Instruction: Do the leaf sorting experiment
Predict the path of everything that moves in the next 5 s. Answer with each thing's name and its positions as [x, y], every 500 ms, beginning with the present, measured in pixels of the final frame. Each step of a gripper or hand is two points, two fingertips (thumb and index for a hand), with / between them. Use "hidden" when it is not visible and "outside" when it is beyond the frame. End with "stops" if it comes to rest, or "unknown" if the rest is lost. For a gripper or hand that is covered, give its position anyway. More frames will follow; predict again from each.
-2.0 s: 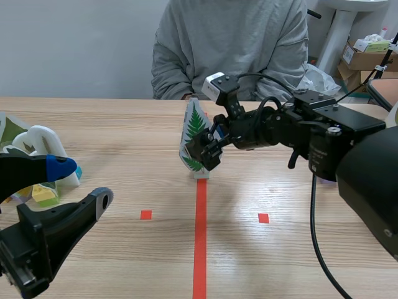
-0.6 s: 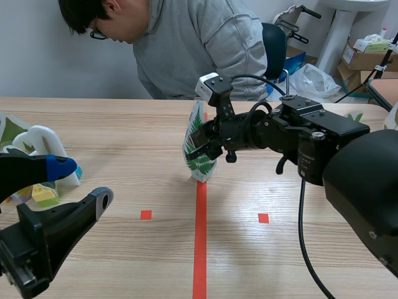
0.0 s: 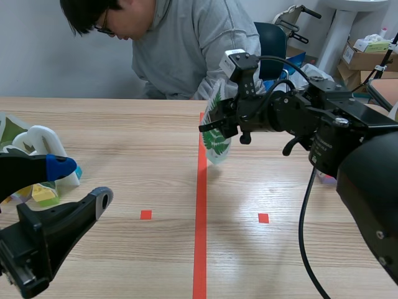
green fern leaf card: [216, 123] [256, 146] [321, 155] [352, 169] [369, 180] [387, 190] stops
white lacy-leaf card with blue brick: hidden hidden hidden hidden hidden hidden hidden hidden [139, 67] [148, 87] [161, 106]
hand on the left: outside outside outside outside outside outside outside outside [158, 70]/[133, 83] [171, 98]/[130, 107] [189, 123]/[136, 131]
robot's left gripper: [77, 167]/[107, 188] [77, 167]/[107, 188] [77, 166]/[106, 187] [77, 165]/[106, 186] [76, 164]/[106, 185] [76, 164]/[106, 185] [76, 164]/[106, 185] [76, 164]/[106, 185] [76, 163]/[106, 184] [76, 159]/[106, 180] [76, 154]/[104, 171]
robot's right gripper: [209, 113]/[209, 113] [248, 135]/[248, 135] [321, 131]/[322, 131] [369, 157]/[369, 157] outside [389, 154]/outside [383, 151]/outside outside [367, 115]/[395, 111] [300, 145]/[333, 115] [258, 203]/[288, 164]

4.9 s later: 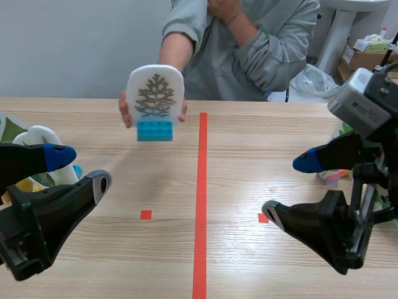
white lacy-leaf card with blue brick: [155, 102] [187, 120] [203, 144] [202, 153] stops
hand on the left: [182, 120]/[128, 126] [214, 134]/[166, 151] [228, 157]/[180, 170] [229, 165]/[176, 175] [194, 116]/[157, 122] [141, 100]/[130, 98] outside outside outside outside outside
hand on the right: [215, 0]/[208, 0] [217, 33]/[210, 41] [222, 44]/[216, 54] [223, 44]/[218, 55] [204, 48]/[198, 57] [180, 56]/[176, 64] [162, 70]/[162, 76] [158, 89]/[153, 96] [157, 92]/[154, 98] [163, 91]/[158, 98] [169, 91]/[162, 98]
robot's right gripper: [260, 205]/[289, 165] [258, 203]/[288, 164] [268, 218]/[296, 185] [303, 180]/[332, 161] [305, 186]/[332, 169] [305, 186]/[332, 169] [305, 186]/[332, 169] [310, 180]/[340, 158] [298, 136]/[326, 120] [250, 129]/[271, 106] [207, 134]/[227, 109]

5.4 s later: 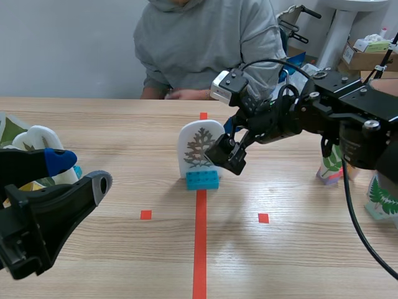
green fern leaf card: [387, 190] hidden hidden hidden hidden [387, 190] [387, 190] [387, 190] [387, 190] [394, 193] [396, 194]
white lacy-leaf card with blue brick: [201, 154] [201, 154] [201, 154] [202, 154] [203, 149] [225, 135] [271, 143] [300, 163] [350, 176] [374, 182] [378, 184]
green pinnate leaf card with pink and purple bricks: [340, 148] [340, 148] [340, 148] [340, 148] [340, 148] [340, 148] [340, 148] [340, 148] [348, 149] [361, 151] [363, 151]
white card with brown fern leaf: [356, 155] hidden hidden hidden hidden [356, 155] [356, 155] [356, 155] hidden [351, 147] [351, 147]
robot's right gripper: [202, 151]/[221, 127] [187, 160]/[208, 137] [191, 153]/[207, 138] [194, 145]/[200, 139] [195, 143]/[197, 141] [215, 117]/[217, 116] [276, 127]/[278, 127] [295, 151]/[298, 151] [351, 160]/[354, 160] [384, 167]/[388, 167] [378, 167]/[394, 167]

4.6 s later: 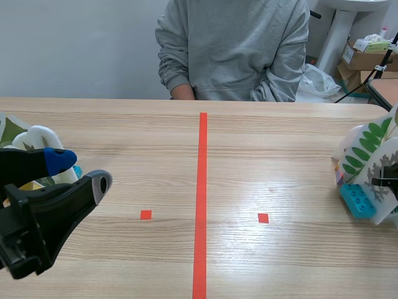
small white card with three-lobed leaf: hidden hidden hidden hidden hidden [221, 103] [213, 117] [201, 175] [200, 192] [202, 199] [203, 201]
hand on the left: outside outside outside outside outside [215, 102]/[211, 109] [213, 114]/[207, 126] [211, 170]/[185, 181] [217, 181]/[180, 190] [226, 181]/[178, 186] outside
robot's right gripper: [384, 167]/[389, 167] [377, 167]/[395, 167] [366, 164]/[397, 165] [378, 125]/outside [341, 130]/[365, 117] [291, 183]/[311, 163] [283, 200]/[303, 179] stops

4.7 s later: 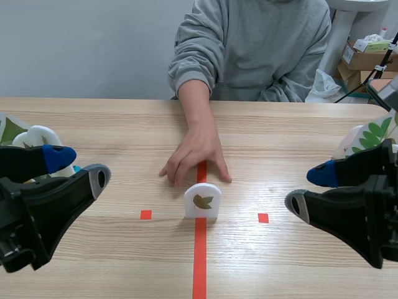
small white card with three-lobed leaf: [203, 201] [203, 201] [203, 201] [203, 201] [203, 201] [203, 201] [203, 201] [203, 201] [204, 202] [206, 204] [181, 191]
hand on the left: [229, 181]/[178, 185] outside outside outside outside outside outside outside [255, 82]/[258, 88] [236, 29]/[241, 33] [215, 0]/[222, 0]
robot's left gripper: [75, 155]/[103, 167] [75, 155]/[103, 167] [75, 155]/[103, 167] [76, 154]/[102, 168] [103, 176]/[123, 194] [142, 182]/[159, 203] [176, 191]/[193, 211] [194, 193]/[212, 213] [198, 197]/[208, 208] [212, 199]/[212, 200] [201, 182]/[202, 182]

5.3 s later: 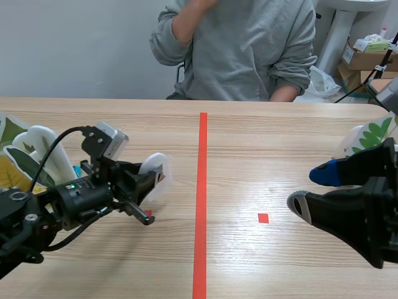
small white card with three-lobed leaf: [155, 178] [100, 173] [67, 181] [52, 183] [44, 181] stops
white leaf card with yellow brick: hidden hidden hidden hidden hidden hidden hidden hidden hidden [216, 108] [211, 116]
dark green leaf card with yellow and green bricks: [34, 174] [34, 174] [34, 174] hidden hidden hidden [9, 179] stops
hand on the left: [215, 0]/[222, 0] outside outside outside outside outside outside outside [218, 103]/[213, 111] [216, 98]/[216, 103] [210, 97]/[215, 102]
robot's left gripper: [160, 170]/[160, 170] [103, 165]/[104, 165] [68, 175]/[69, 175] [52, 175]/[53, 175] [39, 172]/[50, 173] [31, 171]/[57, 174] [35, 146]/[64, 151] [29, 128]/[62, 141] [61, 156]/[92, 172] [66, 175]/[97, 192] [67, 174]/[98, 190]

